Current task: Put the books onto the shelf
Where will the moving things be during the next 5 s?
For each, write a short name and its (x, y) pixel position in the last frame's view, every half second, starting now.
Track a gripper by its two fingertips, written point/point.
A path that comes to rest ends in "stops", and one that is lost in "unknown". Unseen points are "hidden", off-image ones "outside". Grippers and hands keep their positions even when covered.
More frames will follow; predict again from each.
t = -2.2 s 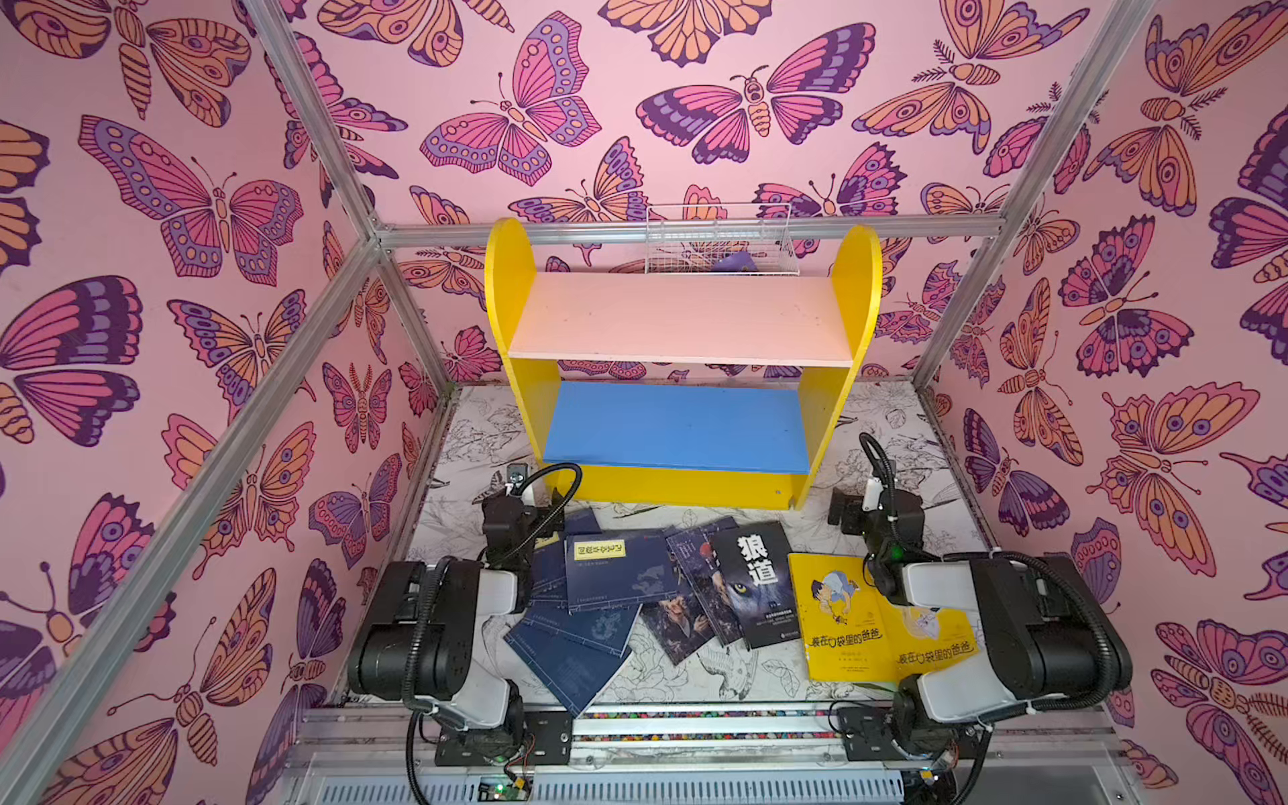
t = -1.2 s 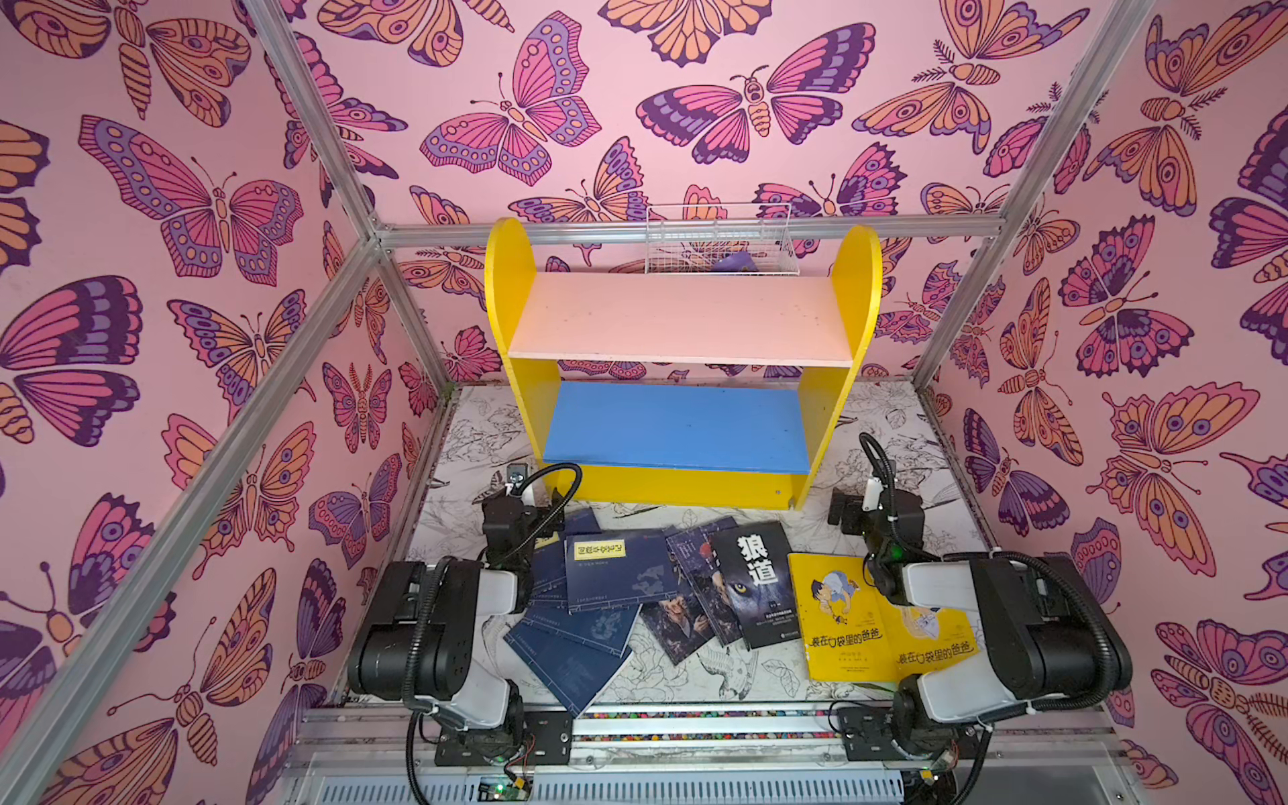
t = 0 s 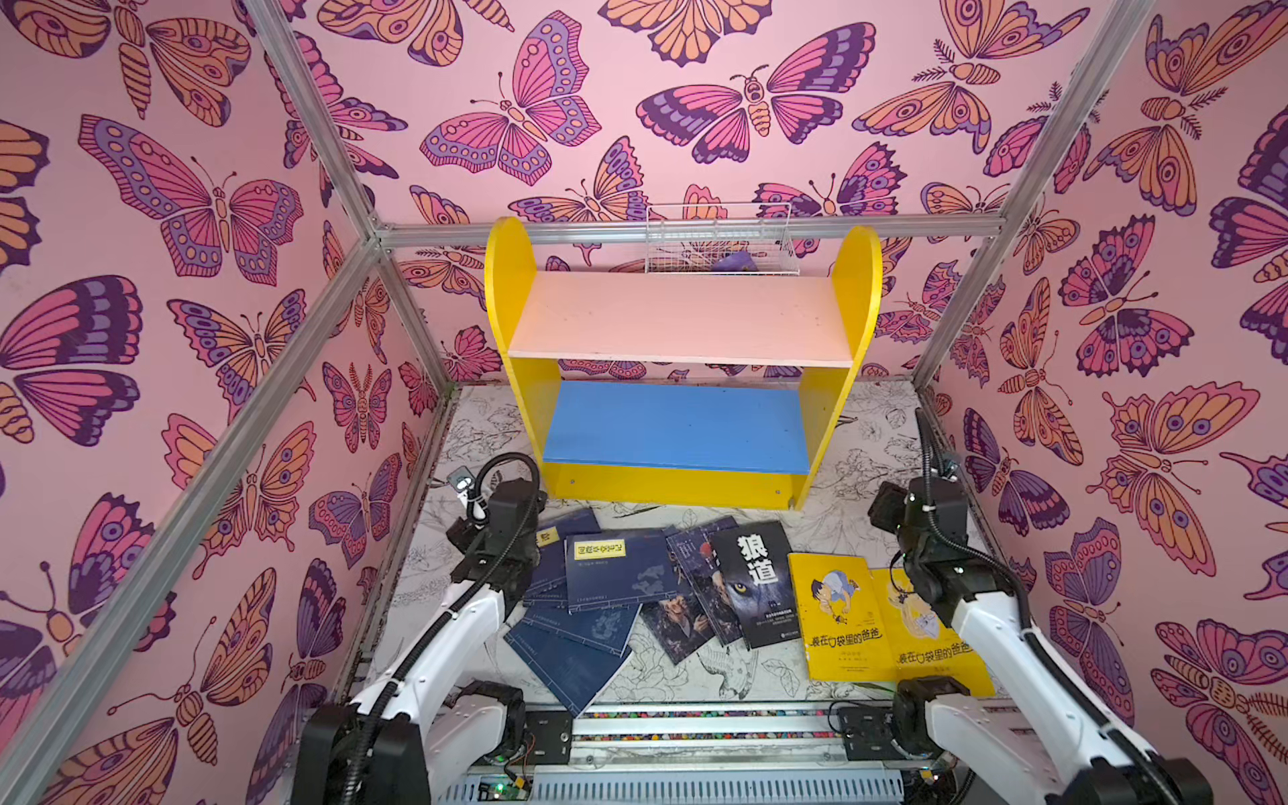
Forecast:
black wolf-cover book: (759, 584) (759, 584) (759, 584) (760, 582) (763, 580) (767, 580) (774, 580) (774, 580) (731, 520) (722, 481) (723, 451)
left gripper: (451, 533)/(459, 539) (589, 555)/(595, 562) (694, 561)/(690, 575) (729, 562)/(720, 579) (749, 563)/(737, 581) (756, 559)/(743, 578) (761, 552)/(747, 572) (755, 546)/(742, 567) (698, 505)/(691, 520) (690, 478)/(688, 490) (694, 456)/(697, 467)
right gripper: (882, 495)/(873, 517) (804, 570)/(806, 591) (783, 590)/(788, 612) (774, 584)/(780, 608) (765, 574)/(771, 600) (769, 574)/(774, 601) (776, 576)/(780, 602) (780, 581)/(784, 607) (791, 588)/(795, 615) stops

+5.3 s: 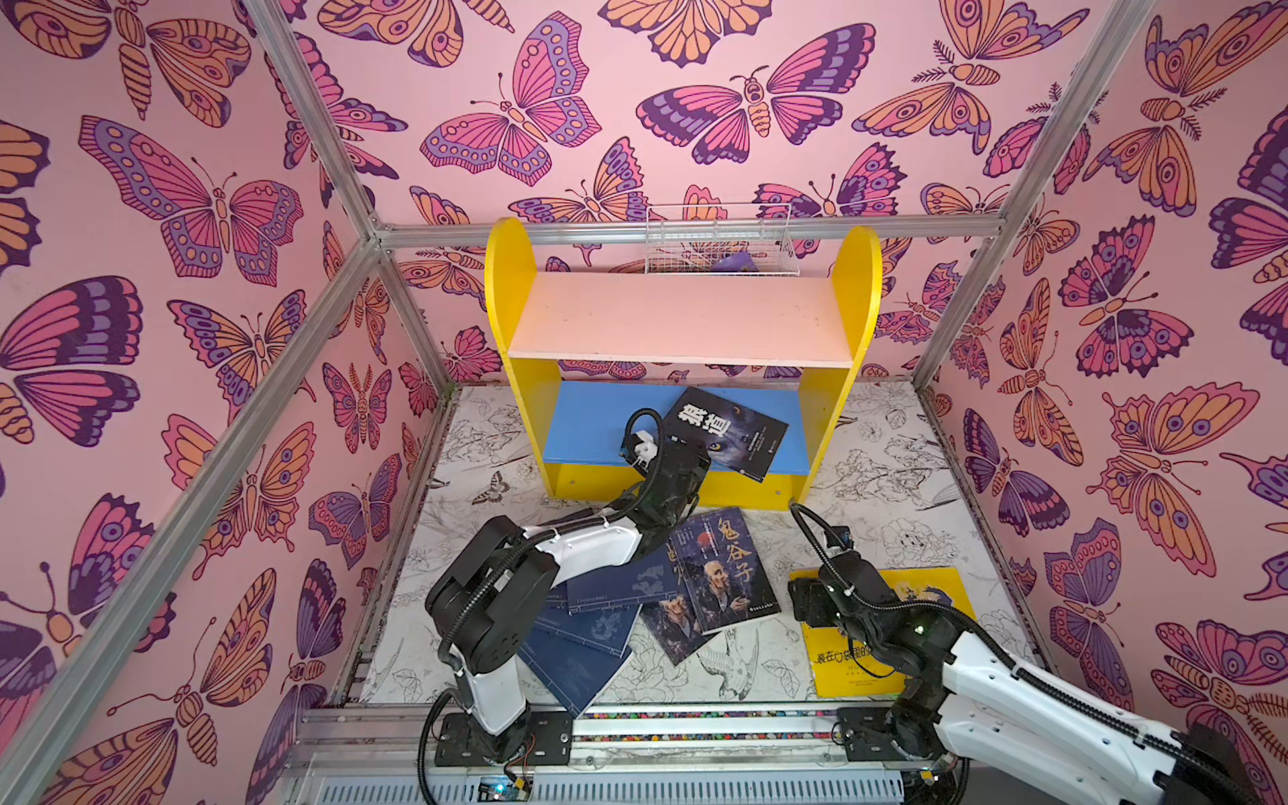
black wolf-cover book: (724, 433) (743, 433) (739, 431) (739, 429) (739, 427) (740, 427) (745, 426) stops
left gripper: (696, 443)/(702, 453) (724, 443)/(731, 453) (652, 489)/(644, 503) (625, 531)/(617, 547) (638, 507)/(630, 523) (684, 446)/(681, 459) (710, 433)/(706, 446) (716, 445)/(710, 460) (703, 472)/(697, 487) (686, 539)/(682, 559) (711, 544)/(704, 565)
right gripper: (791, 588)/(795, 614) (787, 588)/(793, 614) (755, 529)/(761, 557) (750, 484)/(756, 511) (760, 472)/(764, 496) (779, 513)/(788, 539) (792, 535)/(802, 561) (799, 537)/(808, 563) (796, 542)/(803, 568) (759, 566)/(763, 590) (759, 567)/(763, 591)

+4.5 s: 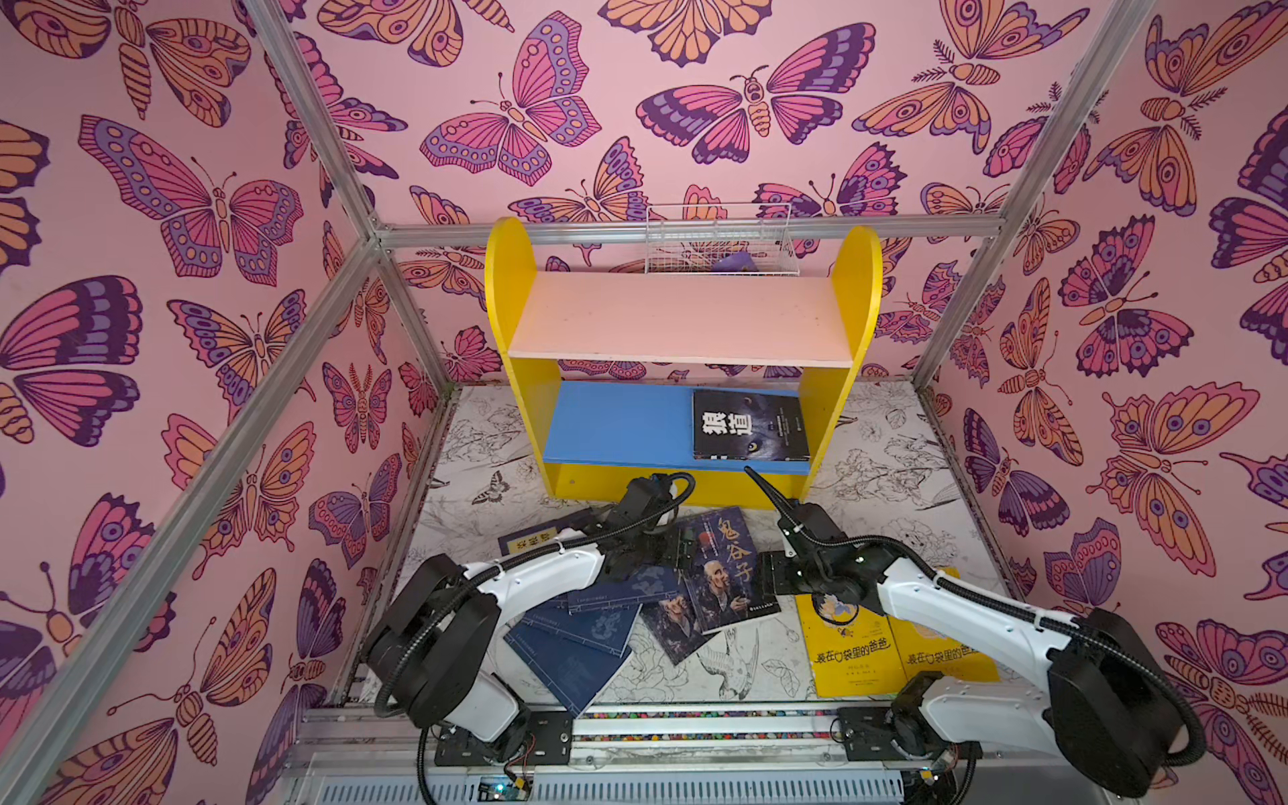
purple portrait-cover book: (722, 570) (726, 568) (733, 566) (744, 566) (742, 561) (732, 552) (696, 471) (685, 435) (681, 427) (692, 433) (708, 441)
left gripper: (686, 539)/(682, 559) (711, 544)/(704, 565) (717, 545)/(708, 566) (727, 541)/(719, 561) (724, 538)/(716, 557) (709, 536)/(703, 553) (670, 487)/(668, 501) (666, 447)/(670, 458) (667, 438)/(673, 448) (674, 446)/(680, 456) (673, 455)/(676, 467)
right gripper: (759, 566)/(763, 590) (759, 567)/(763, 591) (743, 566)/(750, 592) (747, 568)/(753, 594) (754, 566)/(762, 593) (759, 560)/(770, 589) (747, 545)/(781, 588) (718, 502)/(754, 545) (723, 478)/(745, 516) (733, 472)/(747, 507) (737, 474)/(753, 504)

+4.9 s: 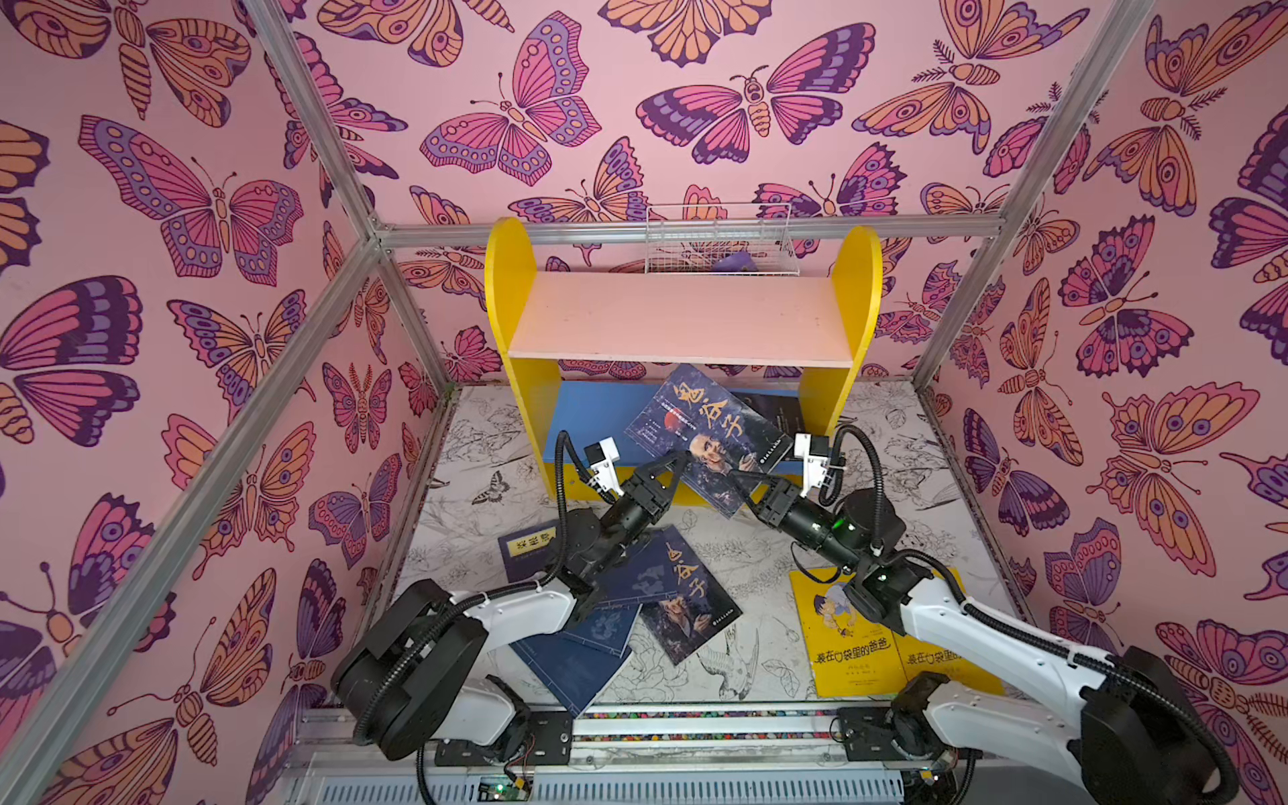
purple portrait-cover book: (706, 437) (712, 455) (714, 467) (711, 468) (710, 447) (714, 411) (732, 412) (749, 415) stops
left gripper: (680, 453)/(686, 463) (653, 460)/(649, 478) (648, 466)/(637, 488) (652, 469)/(641, 488) (659, 453)/(652, 469) (673, 421)/(671, 435) (694, 422)/(692, 437) (712, 425)/(710, 441) (728, 431)/(728, 449) (737, 423)/(739, 445) (672, 433)/(674, 451)
right gripper: (731, 471)/(749, 503) (754, 482)/(765, 506) (762, 487)/(769, 506) (758, 485)/(764, 503) (774, 482)/(783, 506) (807, 479)/(821, 515) (809, 482)/(823, 518) (809, 485)/(823, 521) (809, 487)/(823, 523) (811, 489)/(825, 525) (775, 493)/(791, 523)

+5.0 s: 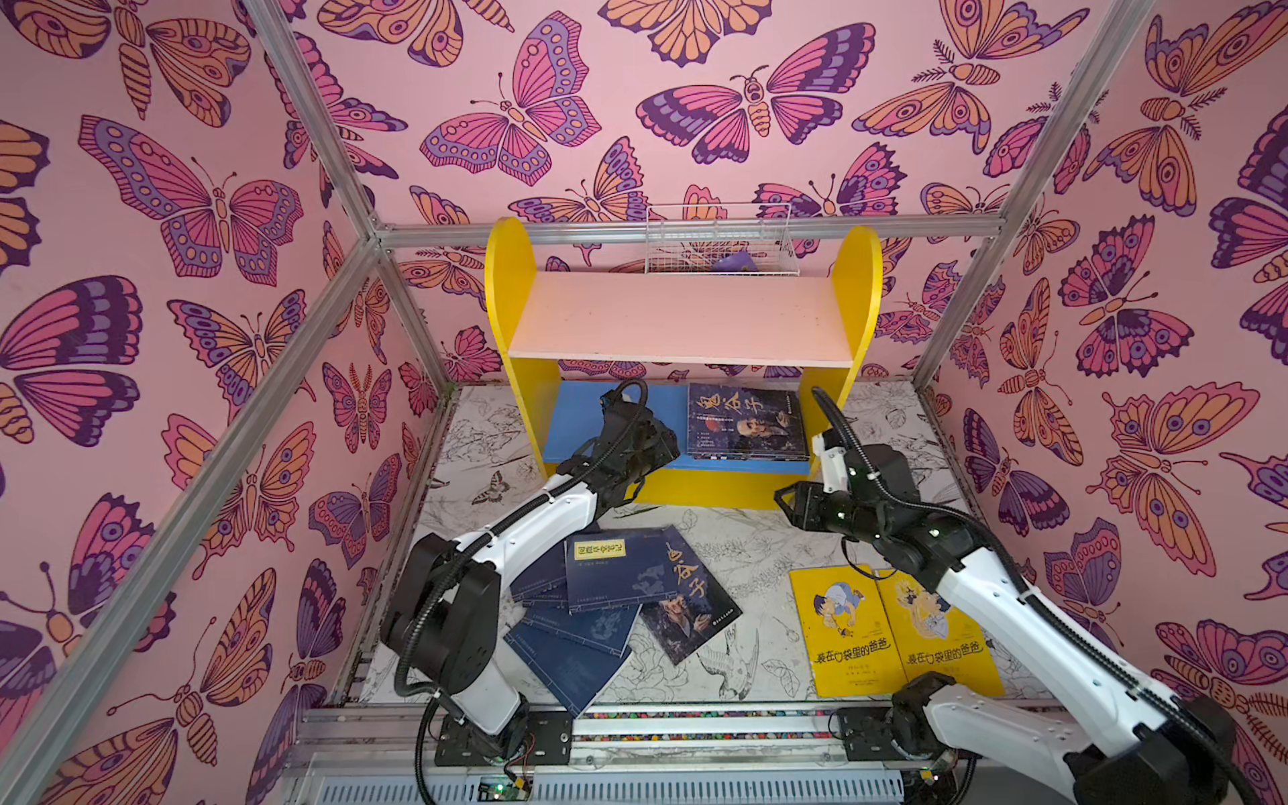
purple portrait-cover book: (674, 596) (674, 596) (674, 596) (674, 596) (674, 596) (672, 591) (667, 580) (678, 567) (686, 559) stops
left gripper: (672, 433)/(674, 451) (682, 426)/(683, 444) (693, 419)/(693, 438) (679, 437)/(679, 454) (662, 484)/(657, 503) (627, 528)/(619, 546) (605, 534)/(597, 550) (636, 526)/(631, 544) (659, 523)/(655, 541) stops
right gripper: (775, 493)/(791, 523) (746, 465)/(752, 490) (754, 454)/(757, 476) (744, 488)/(755, 514) (716, 566)/(734, 594) (669, 639)/(695, 662) (650, 644)/(679, 662) (701, 619)/(721, 642) (733, 590)/(744, 614) (722, 558)/(728, 580) (725, 548)/(731, 567)

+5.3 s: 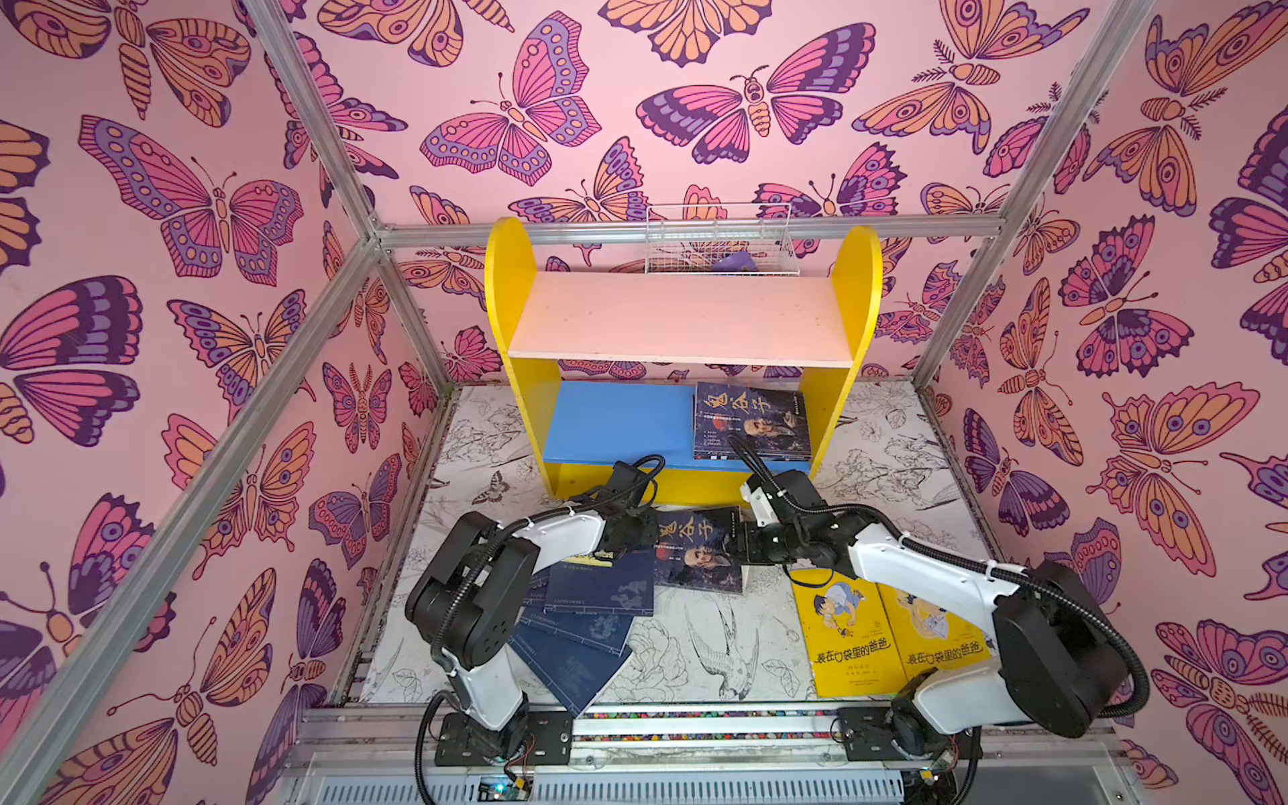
purple portrait-cover book: (684, 549) (714, 532) (732, 519) (724, 515) (720, 524) (716, 512) (714, 503) stops
left gripper: (656, 525)/(652, 545) (668, 514)/(663, 532) (678, 509)/(672, 523) (683, 514)/(675, 524) (677, 518)/(669, 529) (670, 512)/(664, 524) (666, 507)/(660, 519) (667, 509)/(661, 521) (667, 506)/(661, 518) (664, 494)/(656, 506) (664, 485)/(656, 497)
right gripper: (727, 541)/(732, 559) (756, 530)/(764, 547) (773, 521)/(783, 537) (768, 515)/(778, 530) (772, 522)/(784, 536) (768, 549)/(780, 566) (765, 529)/(777, 551) (764, 508)/(776, 526) (765, 499)/(775, 517) (765, 494)/(774, 509) (763, 487)/(773, 501)

